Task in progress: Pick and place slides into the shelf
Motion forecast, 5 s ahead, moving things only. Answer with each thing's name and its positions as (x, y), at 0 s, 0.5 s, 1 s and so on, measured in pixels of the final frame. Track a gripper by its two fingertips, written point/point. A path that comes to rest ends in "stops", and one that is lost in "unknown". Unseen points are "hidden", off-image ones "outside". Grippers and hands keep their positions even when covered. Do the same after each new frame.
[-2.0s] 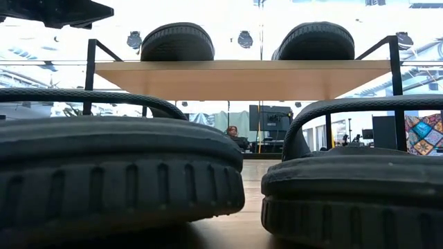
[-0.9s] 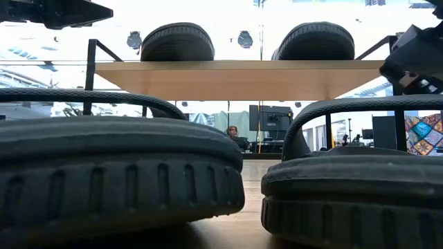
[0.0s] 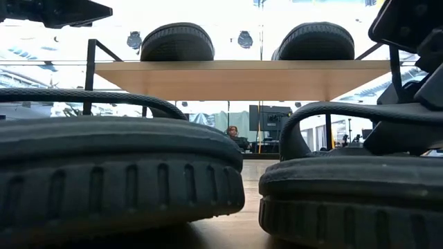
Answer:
black slide sandal: (362, 178) (365, 159) (379, 153) (383, 158) (379, 164) (375, 170) stops
robot's left gripper: (112, 12)/(112, 12) (111, 10)/(111, 10) (111, 10)/(111, 10) (111, 11)/(110, 11) (111, 11)/(110, 11) (110, 15)/(110, 15) (110, 17)/(109, 17) (111, 10)/(111, 10) (111, 6)/(111, 6) (111, 6)/(111, 6) outside
robot's right gripper: (404, 133)/(361, 167) (371, 121)/(369, 122) (424, 117)/(421, 118) (440, 85)/(390, 115) outside/(373, 124) outside (435, 79)/(391, 72) (392, 40)/(353, 42) outside outside/(376, 51) outside

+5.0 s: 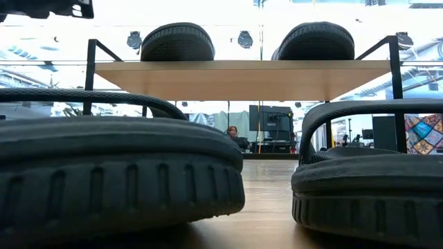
black slide sandal: (374, 173) (374, 173) (374, 173) (374, 173) (374, 173) (374, 173) (375, 171) (375, 169) (374, 167) (365, 116) (358, 70)
black slide sandal: (111, 166) (111, 166) (111, 166) (111, 166) (111, 166) (111, 166) (111, 166) (112, 175) (132, 175) (149, 167) (154, 165)
robot's left gripper: outside outside (205, 0)/(204, 1) outside outside (379, 37)/(435, 64) (347, 63)/(374, 104) (346, 72)/(366, 119) (362, 120)/(379, 179) (363, 102)/(364, 105) outside

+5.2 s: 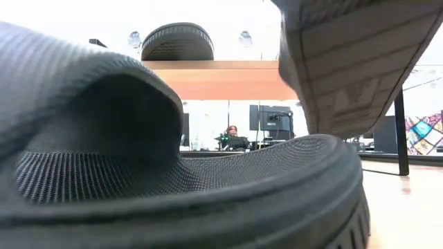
black slide sandal: (356, 55) (354, 102) (348, 111) (338, 121) (329, 136) (327, 145) (330, 148) (333, 151) (338, 154) stops
robot's left gripper: (328, 13)/(328, 13) (326, 77)/(326, 77) (322, 90)/(322, 90) (314, 104)/(314, 104) (315, 124)/(315, 124) (311, 123)/(311, 123) (323, 138)/(326, 142) (323, 128)/(343, 159) (328, 117)/(349, 161) (317, 113)/(333, 150) (326, 62)/(346, 96)

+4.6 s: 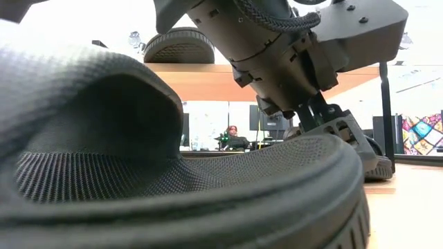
black slide sandal: (337, 154) (337, 154) (337, 154) (337, 154) (336, 154) (336, 154) (335, 154) (333, 154) (332, 154) (341, 155) (351, 155)
robot's left gripper: (318, 113)/(333, 150) (332, 27)/(356, 58) (367, 32)/(369, 32) (397, 139)/(397, 139) (383, 161)/(383, 161) (373, 163)/(373, 163) (334, 153)/(334, 153) (300, 160)/(300, 160) (284, 160)/(284, 160) (329, 150)/(329, 150) (397, 148)/(397, 148)

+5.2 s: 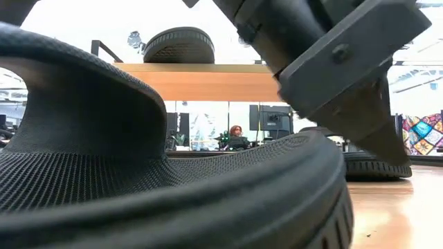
wooden shelf with black metal frame: (239, 96) (239, 96) (239, 96) (239, 96) (239, 96) (239, 96) (239, 96) (239, 96) (245, 96) (249, 94) (251, 93)
robot's left gripper: (403, 157)/(403, 157) (385, 166)/(385, 166) outside outside (129, 33)/(129, 33) (115, 36)/(115, 36) (117, 70)/(117, 70) (118, 79)/(118, 79) (126, 82)/(126, 82) (132, 83)/(132, 83) (132, 81)/(132, 81)
robot's right gripper: outside outside outside outside outside (366, 44)/(366, 44) (372, 65)/(372, 65) (378, 71)/(378, 71) (373, 63)/(373, 63) (365, 73)/(365, 73) (365, 69)/(365, 69)

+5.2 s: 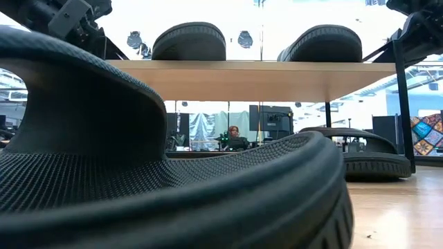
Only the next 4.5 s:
robot's left gripper: (132, 83)/(132, 83) (130, 82)/(130, 82) (128, 77)/(128, 77) (131, 76)/(131, 76) (127, 71)/(127, 71) (117, 84)/(117, 84) (117, 77)/(117, 77) (113, 72)/(113, 72) (114, 62)/(114, 62) (121, 53)/(121, 53)
robot's right gripper: (365, 71)/(365, 71) (366, 73)/(366, 73) (366, 71)/(366, 71) (366, 71)/(366, 71) (364, 70)/(364, 70) (366, 79)/(366, 79) (358, 72)/(358, 72) (345, 37)/(345, 37) outside outside

